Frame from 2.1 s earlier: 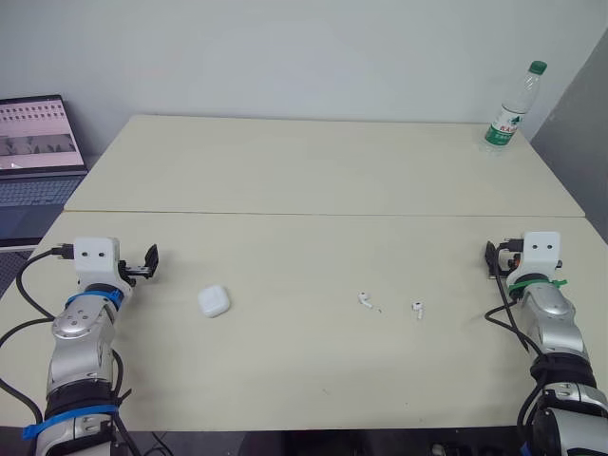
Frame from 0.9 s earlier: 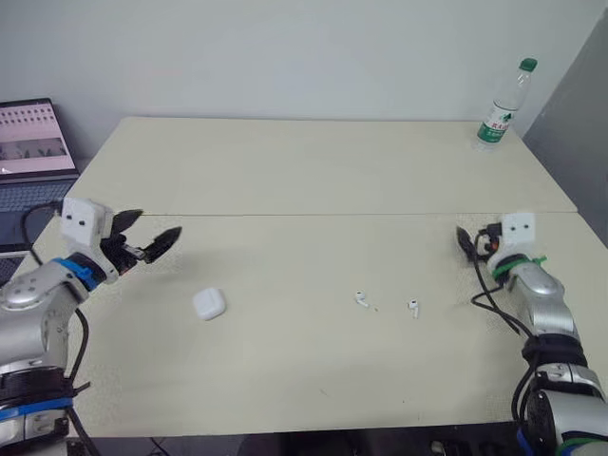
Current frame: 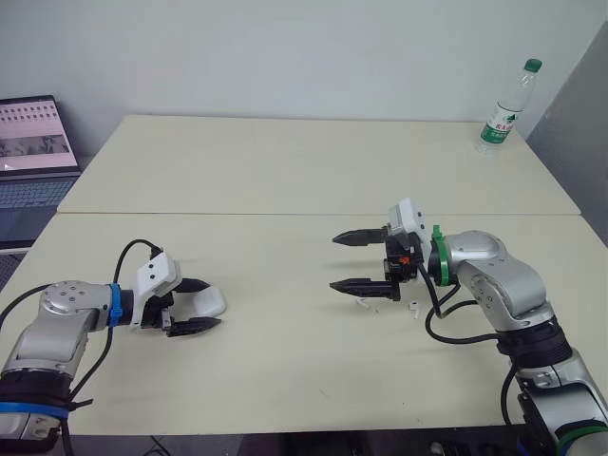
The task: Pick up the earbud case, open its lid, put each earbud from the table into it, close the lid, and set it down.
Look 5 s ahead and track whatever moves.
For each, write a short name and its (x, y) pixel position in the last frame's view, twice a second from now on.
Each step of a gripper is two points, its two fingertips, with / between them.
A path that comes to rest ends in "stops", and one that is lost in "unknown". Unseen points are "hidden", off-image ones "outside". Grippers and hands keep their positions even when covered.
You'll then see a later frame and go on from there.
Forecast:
white earbud case: (213, 301) (213, 301) (245, 263) (278, 224) (293, 208) (296, 206) (297, 211) (297, 222) (297, 230) stops
left gripper: (212, 286)/(222, 320) (216, 287)/(225, 314) (248, 264)/(255, 263) (281, 242)/(285, 212) (295, 232)/(298, 190) (307, 232)/(301, 185) (306, 228)/(298, 197) (298, 218)/(293, 222) (292, 211)/(289, 241) (293, 216)/(293, 237) (291, 218)/(293, 237)
right gripper: (330, 285)/(332, 239) (328, 275)/(334, 232) (303, 252)/(313, 222) (279, 230)/(291, 211) (271, 222)/(284, 208) (282, 218)/(290, 209) (284, 223)/(293, 212) (288, 233)/(296, 218) (290, 241)/(299, 222) (288, 239)/(298, 221) (283, 241)/(291, 216)

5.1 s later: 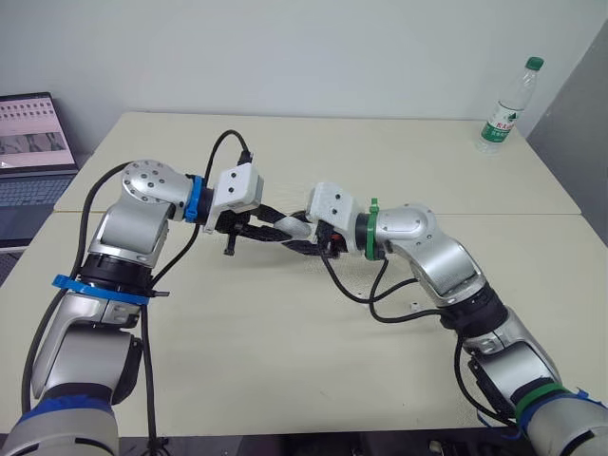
white earbud case: (293, 228) (288, 225) (287, 221) (292, 218) (286, 186) (276, 187) (272, 186) (280, 186) stops
white earbud: (365, 300) (365, 300) (365, 300) (365, 300) (365, 300) (365, 299) (367, 297) (449, 298) (530, 304) (551, 310) (554, 312)
left gripper: (290, 219)/(293, 237) (284, 216)/(288, 234) (283, 213)/(289, 231) (288, 214)/(296, 229) (279, 189)/(295, 197) (271, 190)/(287, 197) (266, 189)/(282, 197) (275, 190)/(291, 197) stops
right gripper: (281, 242)/(290, 215) (286, 237)/(303, 194) (291, 223)/(310, 182) (314, 229)/(334, 193) (361, 311)/(374, 282) (359, 305)/(368, 289) (359, 300)/(364, 293) (443, 302)/(445, 292) (525, 309)/(524, 298) (545, 316)/(543, 300) (547, 319)/(544, 295)

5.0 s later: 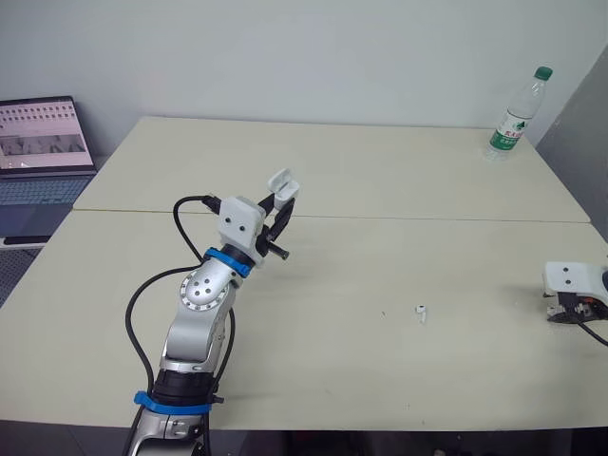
white earbud case: (283, 188) (283, 188) (283, 188) (295, 182) (300, 171) (303, 172) (303, 173) (301, 176) (296, 182) stops
white earbud: (554, 312) hidden hidden (323, 168) (311, 162) (305, 168) (302, 175) (299, 182) (295, 188) stops
left gripper: (278, 191)/(295, 198) (278, 191)/(295, 198) (277, 191)/(295, 198) (289, 187)/(307, 193) (295, 177)/(313, 183) (297, 177)/(315, 184) (298, 178)/(315, 185) (295, 182)/(312, 188) (290, 188)/(308, 194) stops
right gripper: (547, 319)/(544, 295) (538, 314)/(537, 297) (528, 309)/(530, 298) (315, 172)/(322, 164) (304, 164)/(312, 157) (298, 170)/(306, 163) (295, 180)/(307, 168) (338, 223)/(353, 209) (410, 288)/(425, 276) (422, 299)/(431, 291) (414, 309)/(428, 297)

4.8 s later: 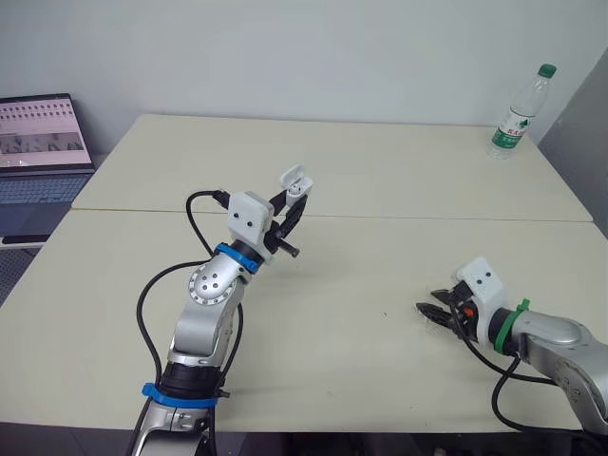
white earbud case: (296, 183) (296, 182) (295, 182) (296, 185) (296, 187) (296, 189) (297, 190) (297, 191) (298, 193) (297, 193) (300, 199)
white earbud: (295, 189) (295, 188) (294, 188) (294, 191) (294, 193) (295, 196) (295, 197) (295, 197) (296, 199) (295, 199) (298, 204)
white earbud: (422, 313) (422, 313) (422, 312) (461, 316) (500, 320) (540, 325) (541, 326) (540, 326) (539, 324) (536, 318) (422, 249)
left gripper: (290, 189)/(308, 195) (289, 188)/(307, 194) (289, 188)/(307, 195) (289, 190)/(307, 196) (289, 193)/(307, 198) (290, 195)/(308, 199) (291, 195)/(309, 200) (291, 197)/(308, 201) (292, 198)/(309, 203) (291, 199)/(309, 203) (294, 203)/(311, 209)
right gripper: (416, 304)/(430, 293) (411, 316)/(425, 303) (414, 313)/(420, 306) (455, 321)/(456, 308) (497, 328)/(493, 311) (538, 335)/(529, 313) (539, 336)/(534, 315) (538, 335)/(534, 315) (535, 333)/(532, 313) (533, 325)/(532, 313) (418, 255)/(423, 244)

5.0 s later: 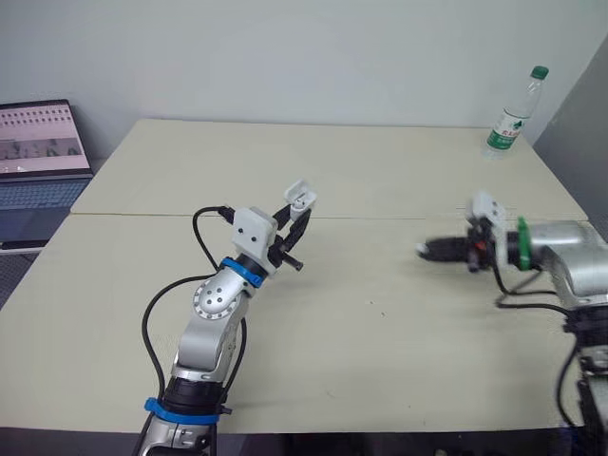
white earbud case: (300, 199) (311, 194) (314, 190) (319, 190) stops
white earbud: (298, 204) (308, 199) (313, 194) (318, 195) stops
white earbud: (422, 249) (333, 173) (325, 175) (333, 178) (334, 181) stops
left gripper: (294, 203)/(311, 209) (304, 199)/(322, 204) (310, 193)/(329, 199) (314, 195)/(333, 200) stops
right gripper: (418, 255)/(423, 244) (325, 176)/(334, 168) (316, 176)/(327, 170) (325, 179)/(334, 173) (322, 183)/(339, 173) (324, 186)/(340, 176) (325, 188)/(340, 178) (325, 190)/(341, 180) (326, 192)/(341, 181) (330, 189)/(344, 178) (328, 186)/(341, 176)

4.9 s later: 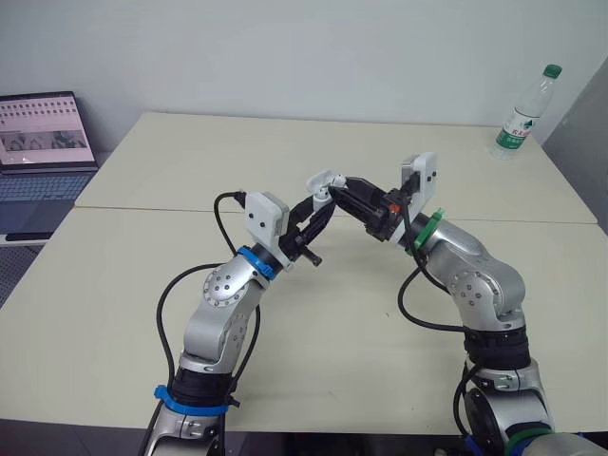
white earbud: (321, 194) (320, 193) (321, 194) (320, 196) (319, 199) (317, 201) stops
white earbud: (338, 182) (338, 179) (334, 175) (396, 218) (502, 292) (516, 302) (524, 307) stops
right gripper: (329, 187)/(342, 178) (323, 180)/(337, 171) (327, 174)/(337, 169) (392, 219)/(397, 213) (498, 297)/(497, 288) (511, 310)/(510, 296) (521, 316)/(519, 298) (520, 304)/(518, 286) (513, 292)/(512, 279) (512, 296)/(511, 291) (521, 299)/(520, 294)

